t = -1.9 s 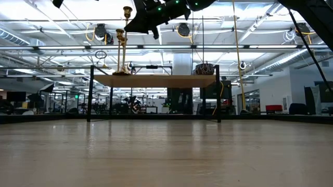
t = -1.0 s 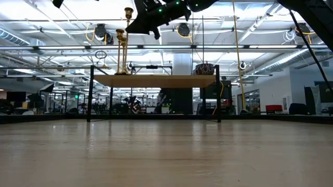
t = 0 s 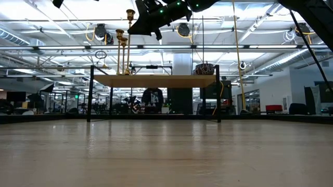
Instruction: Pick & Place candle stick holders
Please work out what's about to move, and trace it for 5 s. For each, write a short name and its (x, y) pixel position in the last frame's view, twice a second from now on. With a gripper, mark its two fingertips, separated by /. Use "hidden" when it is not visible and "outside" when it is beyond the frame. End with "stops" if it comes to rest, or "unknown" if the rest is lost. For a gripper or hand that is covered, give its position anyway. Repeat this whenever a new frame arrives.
robot's left gripper: outside outside outside outside outside outside (150, 16)/(150, 16) (141, 33)/(143, 33) (134, 19)/(134, 19) (126, 26)/(132, 26) (126, 32)/(135, 32)
robot's right gripper: (129, 33)/(129, 33) (129, 34)/(130, 35) (134, 26)/(135, 28) outside outside outside outside outside outside outside outside

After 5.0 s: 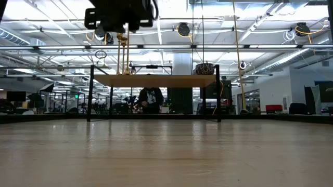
tall brass candlestick holder: (128, 43) (128, 43) (128, 43) (129, 43) (130, 43) (129, 43) (128, 42) (125, 41) (118, 40) (113, 40) (112, 41)
robot's left gripper: (126, 32)/(135, 32) (120, 47)/(130, 47) (124, 48)/(133, 48) (128, 54)/(137, 54) (128, 56)/(135, 57) (131, 57)/(132, 57) (131, 59)/(131, 59) (126, 58)/(127, 58) (117, 54)/(117, 54) (113, 55)/(114, 55) (112, 57)/(112, 57)
robot's right gripper: outside outside/(207, 2) outside outside outside outside outside outside outside stops

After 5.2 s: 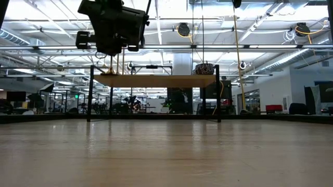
robot's left gripper: (112, 57)/(112, 57) (112, 56)/(112, 57) (111, 57)/(112, 57) (111, 57)/(112, 57) (111, 57)/(112, 57) (110, 58)/(113, 58) (111, 56)/(114, 57) (112, 56)/(115, 56) (111, 56)/(115, 56) (109, 55)/(117, 56) (104, 56)/(117, 57)

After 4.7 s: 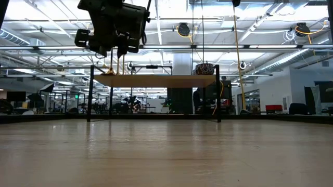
robot's left gripper: (107, 56)/(118, 57) (101, 54)/(114, 55) (102, 47)/(116, 45) (103, 26)/(117, 15) outside outside outside outside outside outside outside
robot's right gripper: outside outside outside outside outside outside outside outside outside (271, 22)/(271, 22) (274, 36)/(274, 36)

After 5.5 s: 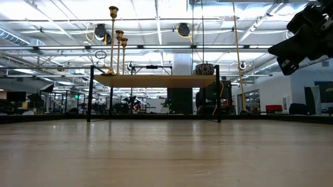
robot's left gripper: outside outside outside outside (84, 31)/(86, 16) (82, 46)/(84, 32) (81, 49)/(84, 35) (82, 45)/(83, 37) (81, 46)/(81, 46) (79, 56)/(80, 55) (67, 30)/(67, 29)
robot's right gripper: (271, 47)/(271, 47) (269, 53)/(269, 53) (264, 57)/(263, 57) stops

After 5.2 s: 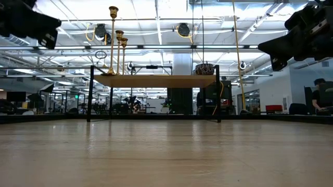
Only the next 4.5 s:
robot's left gripper: (60, 22)/(60, 22) (70, 23)/(68, 23) (74, 39)/(73, 38) (76, 44)/(75, 43) (78, 43)/(77, 42) stops
robot's right gripper: (262, 58)/(261, 58) (261, 58)/(261, 58) (253, 60)/(253, 61) (257, 58)/(256, 59) stops

